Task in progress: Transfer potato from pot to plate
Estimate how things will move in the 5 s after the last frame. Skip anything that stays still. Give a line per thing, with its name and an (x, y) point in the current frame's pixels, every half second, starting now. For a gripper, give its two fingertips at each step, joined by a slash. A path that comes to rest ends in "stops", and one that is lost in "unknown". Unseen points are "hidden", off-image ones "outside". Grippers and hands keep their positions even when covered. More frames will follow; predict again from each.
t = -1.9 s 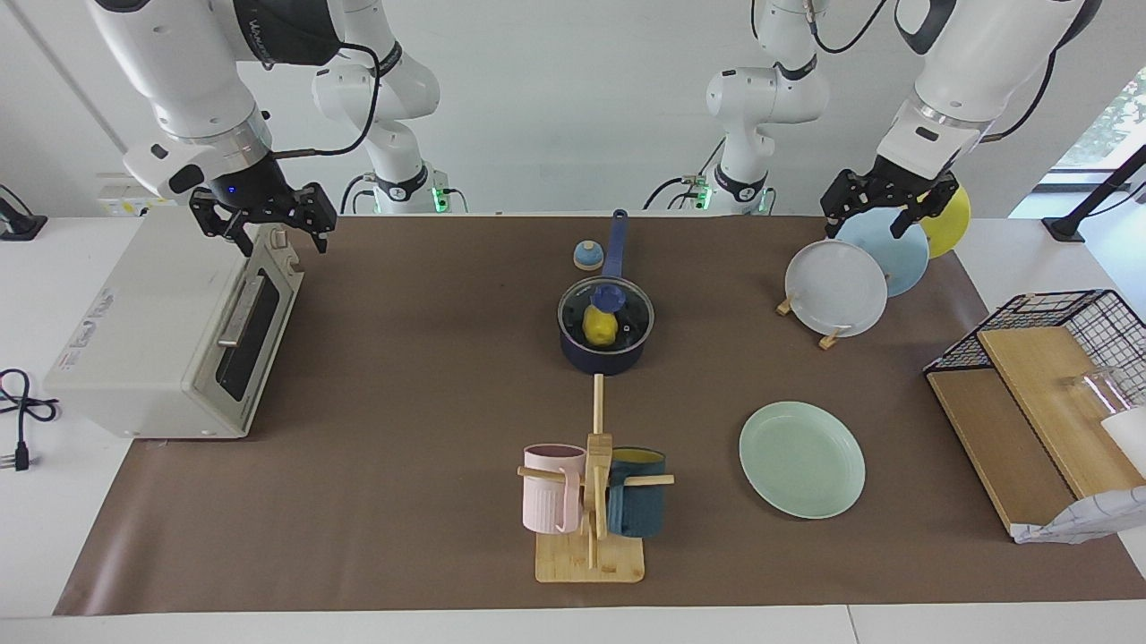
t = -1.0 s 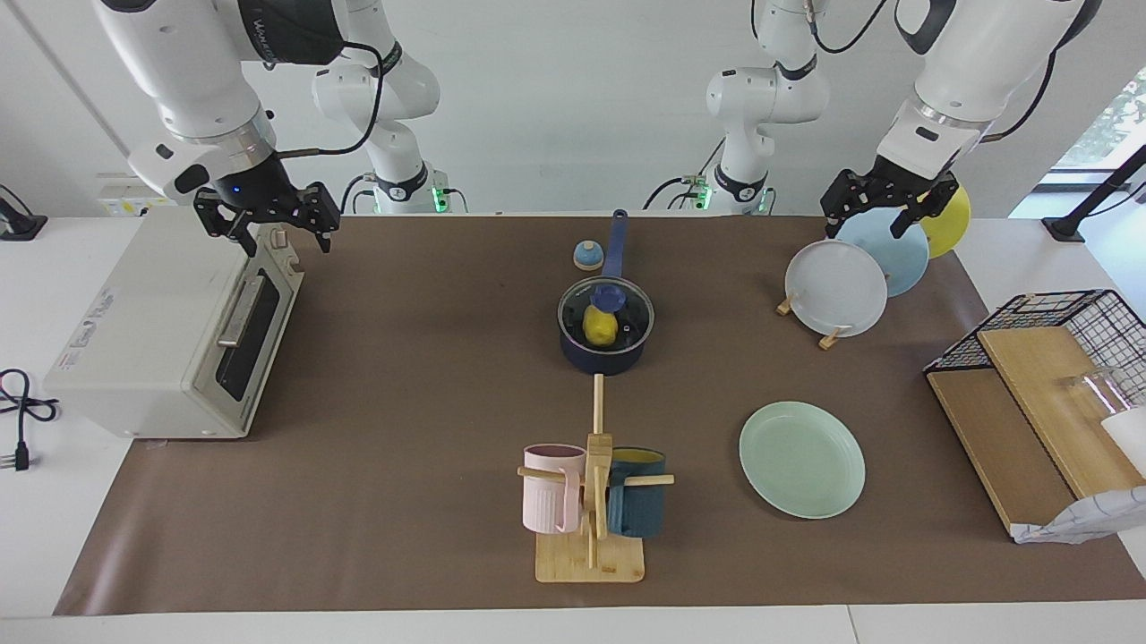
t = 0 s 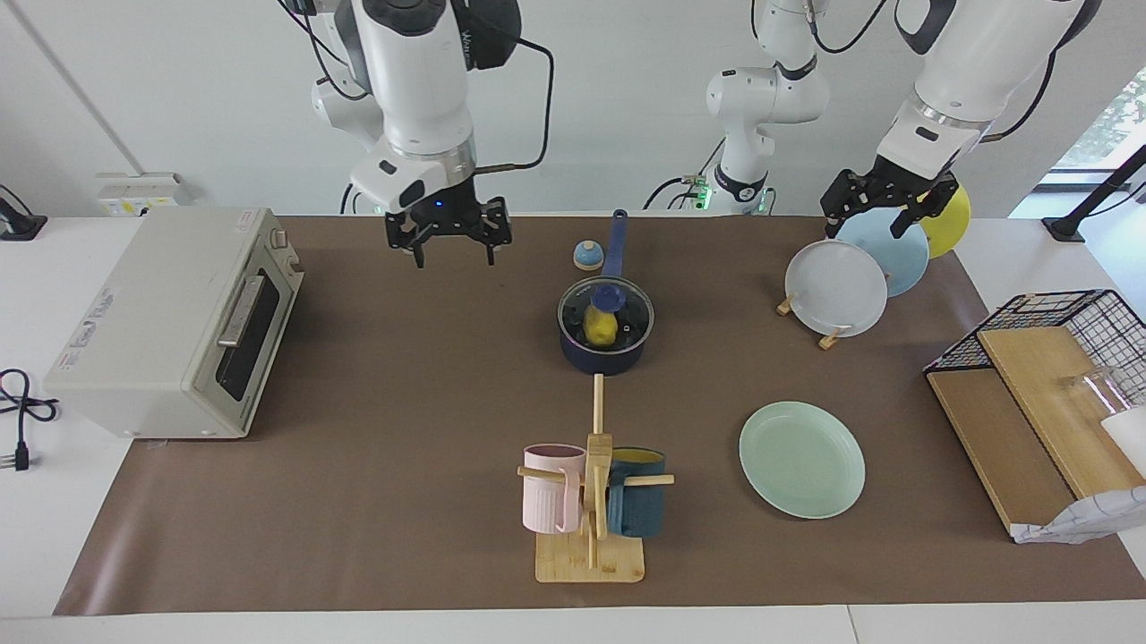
glass lid with blue knob: (605, 313) (605, 313) (605, 313) (605, 313) (605, 313) (605, 313) (605, 313) (605, 313) (594, 316) (537, 333) (463, 360)
robot's left gripper: (834, 233)/(895, 232) (834, 233)/(895, 232) (834, 233)/(895, 232) (834, 233)/(895, 232) (834, 233)/(895, 232) (834, 233)/(895, 232) (834, 233)/(895, 232) (834, 233)/(895, 232) (833, 233)/(894, 231) (826, 233)/(887, 232) (760, 242)/(819, 240)
robot's right gripper: (424, 264)/(488, 262) (567, 274)/(626, 273) (577, 287)/(630, 284) (581, 290)/(632, 286) (586, 306)/(635, 301) (587, 310)/(634, 305) (589, 313)/(629, 308) (592, 314)/(625, 310) (589, 307)/(623, 303) (505, 339)/(544, 333) (415, 374)/(456, 366)

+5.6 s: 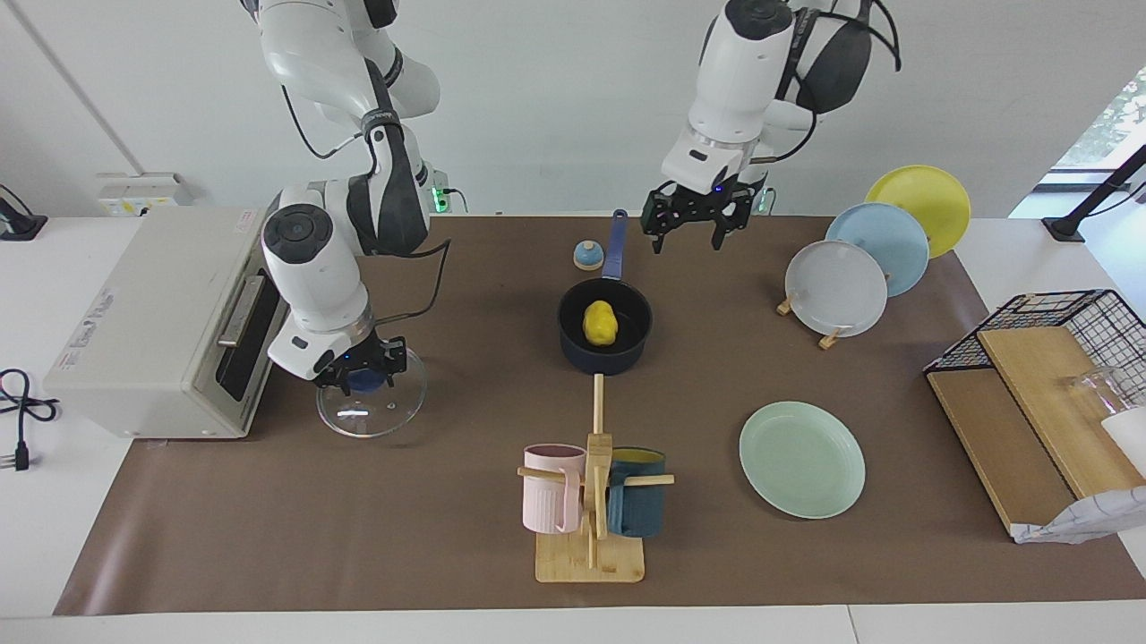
yellow potato: (600, 324) (600, 324) (600, 324) (600, 324) (600, 324) (600, 324) (596, 326) (608, 330) (632, 313) (729, 326) (821, 406)
robot's left gripper: (660, 250)/(714, 246) (581, 308)/(627, 301) (579, 321)/(625, 313) (574, 322)/(618, 315) (570, 319)/(615, 313) (570, 320)/(614, 314) (578, 322)/(606, 319) (590, 326)/(619, 322) (611, 301)/(641, 298) (716, 312)/(750, 309) (809, 400)/(841, 399)
robot's right gripper: (349, 391)/(388, 384) (350, 379)/(387, 373) (349, 375)/(384, 369) (333, 376)/(386, 367) (302, 335)/(362, 327) (267, 268)/(333, 263) (259, 259)/(325, 254) (250, 257)/(316, 253) (245, 241)/(312, 238) stops

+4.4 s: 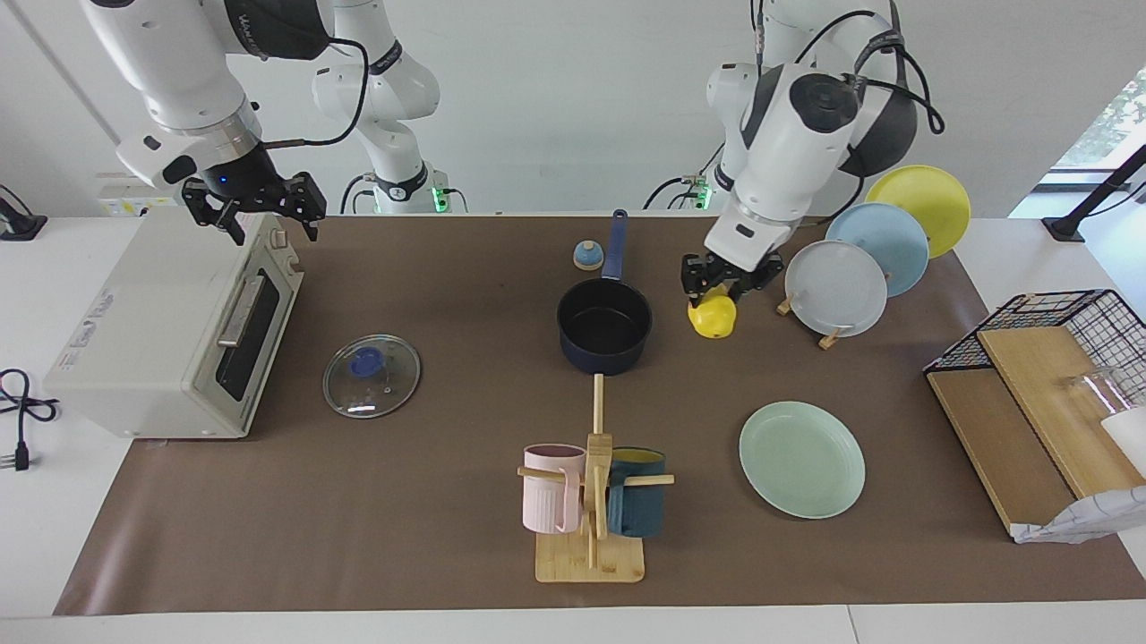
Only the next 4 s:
yellow potato: (713, 313) (815, 397) (813, 442) (806, 445) stops
robot's left gripper: (695, 304)/(728, 302) (805, 385)/(838, 384) (795, 437)/(827, 436) (788, 437)/(819, 436) (802, 413)/(855, 410) (871, 276)/(931, 271) (851, 231)/(909, 227) stops

